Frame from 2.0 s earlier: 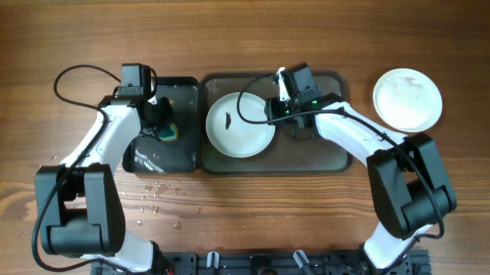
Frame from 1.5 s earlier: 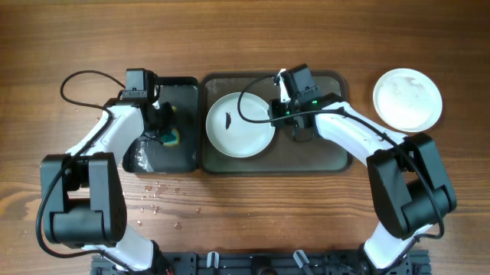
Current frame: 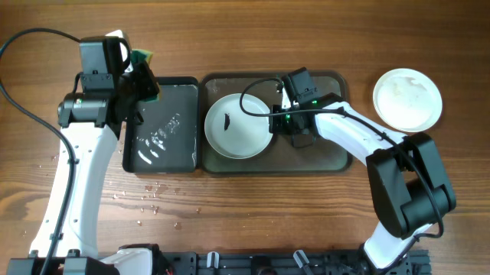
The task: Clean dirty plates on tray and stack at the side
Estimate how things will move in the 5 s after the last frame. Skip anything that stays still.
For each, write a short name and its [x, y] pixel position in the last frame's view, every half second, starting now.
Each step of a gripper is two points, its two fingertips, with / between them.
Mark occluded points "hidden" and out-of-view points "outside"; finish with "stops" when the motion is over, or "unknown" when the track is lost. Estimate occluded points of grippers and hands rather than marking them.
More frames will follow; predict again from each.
green and yellow sponge: [144, 76] [182, 90] [210, 103] [223, 115] [230, 119] [238, 116] [239, 113] [233, 110] [233, 108] [230, 109] [192, 103]
robot's left gripper: [143, 75]/[144, 75] [173, 84]/[173, 84] [222, 104]/[223, 104] [229, 113]/[229, 113] [230, 117]/[230, 117] [245, 118]/[245, 118] [236, 94]/[236, 94] [231, 102]/[231, 102] [232, 110]/[232, 110] [248, 112]/[248, 112] [215, 91]/[215, 91]

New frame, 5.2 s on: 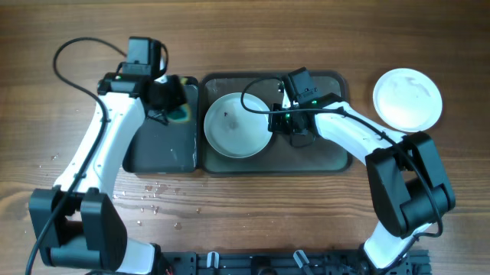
white plate with a dark smear: [238, 125] [238, 125] [238, 125] [238, 125] [238, 125] [238, 125] [238, 125] [238, 125] [239, 125] [240, 117] [230, 105]
green and yellow sponge: [177, 101] [180, 98] [183, 95] [197, 97] [224, 114] [240, 125] [244, 123] [213, 114] [166, 116] [148, 118] [150, 126]
robot's left gripper: [179, 100]/[180, 99] [174, 128]/[174, 127] [170, 123]/[170, 123] [195, 94]/[195, 94] [229, 117]/[229, 117] [238, 122]/[238, 122] [256, 135]/[257, 135] [205, 98]/[206, 98] [140, 106]/[140, 106] [145, 118]/[145, 118] [146, 128]/[146, 128]
robot's right gripper: [272, 125]/[272, 125] [271, 125]/[272, 125] [271, 125]/[272, 125] [271, 125]/[272, 125] [272, 125]/[272, 125] [272, 125]/[272, 125] [272, 125]/[272, 125] [271, 124]/[275, 125] [270, 128]/[271, 128] [274, 126]/[275, 126] [265, 108]/[265, 108]

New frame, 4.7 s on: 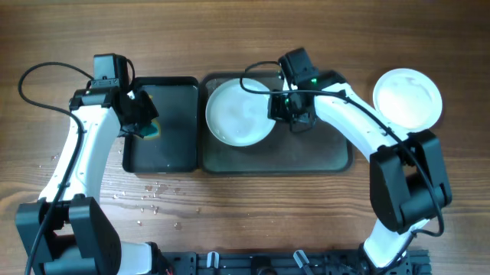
white plate with a dark smear: [240, 112] [223, 100] [190, 80] [188, 68] [188, 71] [186, 69] [178, 65] [165, 57] [152, 50] [152, 44] [160, 60]
green and yellow sponge: [149, 118] [151, 131] [155, 137] [157, 135] [155, 136] [152, 135] stops
robot's left gripper: [144, 118]/[145, 118] [147, 131]/[147, 131] [152, 135]/[153, 135] [153, 134]/[155, 134] [140, 135]/[164, 124] [95, 109]/[134, 92] [76, 113]/[118, 93] [89, 140]/[130, 120] [92, 152]/[133, 132] stops
robot's right gripper: [273, 114]/[273, 114] [255, 99]/[255, 99] [227, 82]/[227, 82] [224, 70]/[224, 70] [222, 71]/[223, 71] [221, 69]/[222, 69] [218, 71]/[218, 71] [202, 57]/[202, 56] [185, 38]/[185, 38] [184, 29]/[184, 29] [186, 37]/[186, 36]

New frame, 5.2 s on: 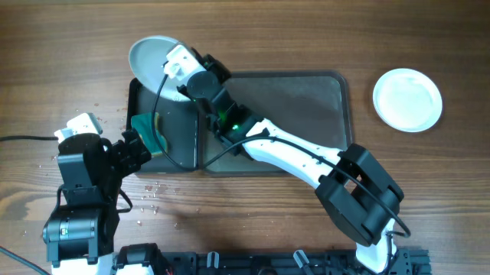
white plate with a dark smear: [164, 68] [192, 55] [287, 43] [386, 50] [402, 80] [405, 86] [407, 90] [409, 94] [407, 99] [396, 97] [394, 98]
plain white plate: [407, 100] [407, 100] [407, 100] [407, 100] [407, 100] [407, 100] [407, 100] [407, 100] [406, 100] [396, 97] [394, 99]
robot's right gripper: [191, 50]/[191, 49] [211, 49]/[211, 49] [325, 36]/[326, 36] [443, 66]/[444, 66] [434, 100]/[435, 100] [437, 107]/[438, 107] [435, 108]/[452, 121] [428, 114]/[442, 122] [431, 121]/[437, 125] [416, 123]/[419, 125] [416, 99]/[427, 108]

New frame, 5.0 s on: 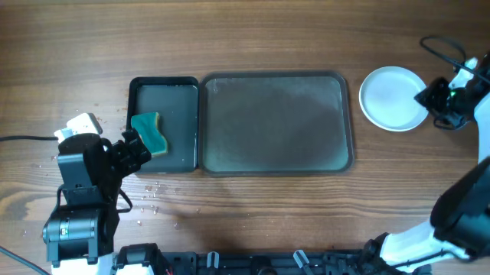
robot's right gripper: [416, 95]/[427, 104] [328, 94]/[360, 93] [320, 87]/[353, 84] [320, 86]/[353, 82] [341, 70]/[384, 59] [399, 118]/[469, 99] [398, 181]/[469, 164] [377, 147]/[443, 134] [351, 140]/[401, 127] [347, 143]/[389, 138] [355, 140]/[396, 139]

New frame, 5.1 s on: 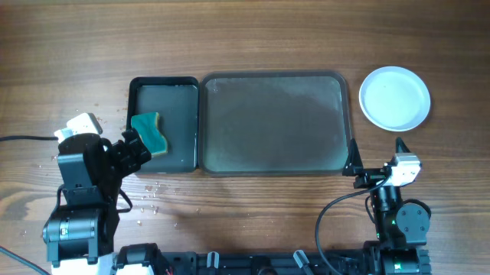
robot's left gripper: [92, 152]/[133, 132] [92, 152]/[133, 132] [93, 152]/[133, 132] [87, 156]/[128, 136] [72, 191]/[116, 173] [71, 163]/[114, 148] [86, 137]/[130, 133] [100, 139]/[140, 133] [117, 149]/[155, 143] [120, 147]/[162, 145] [122, 146]/[163, 145]

